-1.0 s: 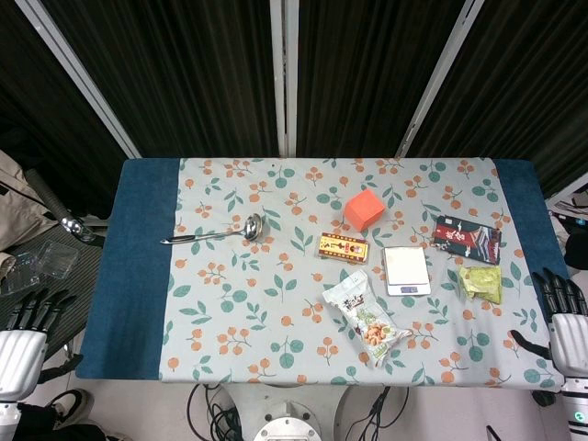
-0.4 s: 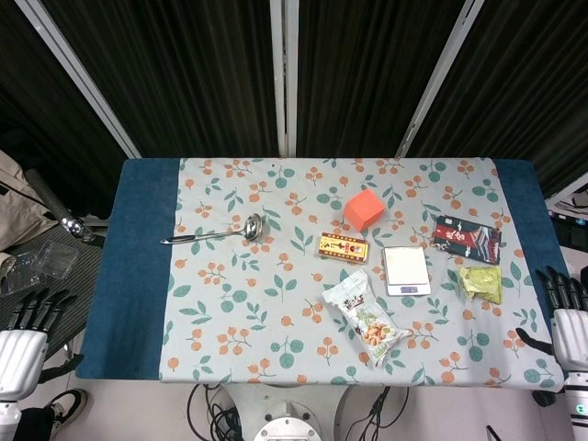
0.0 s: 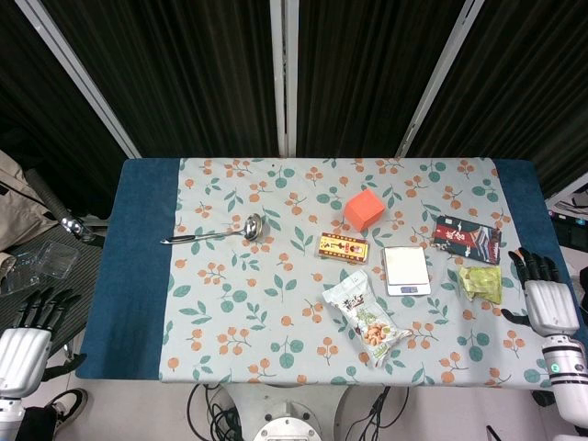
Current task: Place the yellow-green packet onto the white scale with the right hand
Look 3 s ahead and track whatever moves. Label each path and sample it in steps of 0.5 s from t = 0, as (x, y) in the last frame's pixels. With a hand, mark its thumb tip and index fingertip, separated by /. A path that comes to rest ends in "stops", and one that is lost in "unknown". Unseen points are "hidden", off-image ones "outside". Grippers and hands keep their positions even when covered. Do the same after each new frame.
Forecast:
yellow-green packet: (481, 284) (481, 284) (480, 284) (480, 283) (447, 266) (416, 263) (415, 265)
left robot hand: (85, 356)/(81, 296) (84, 356)/(80, 297) (83, 358)/(78, 299) (82, 358)/(76, 300) (79, 357)/(73, 300) (75, 356)/(65, 300) (75, 356)/(63, 300)
right robot hand: (502, 311)/(509, 252) (474, 300)/(472, 244) (473, 298)/(466, 256) (474, 295)/(469, 266) (445, 280)/(435, 250) (416, 276)/(402, 244) (414, 276)/(393, 224)

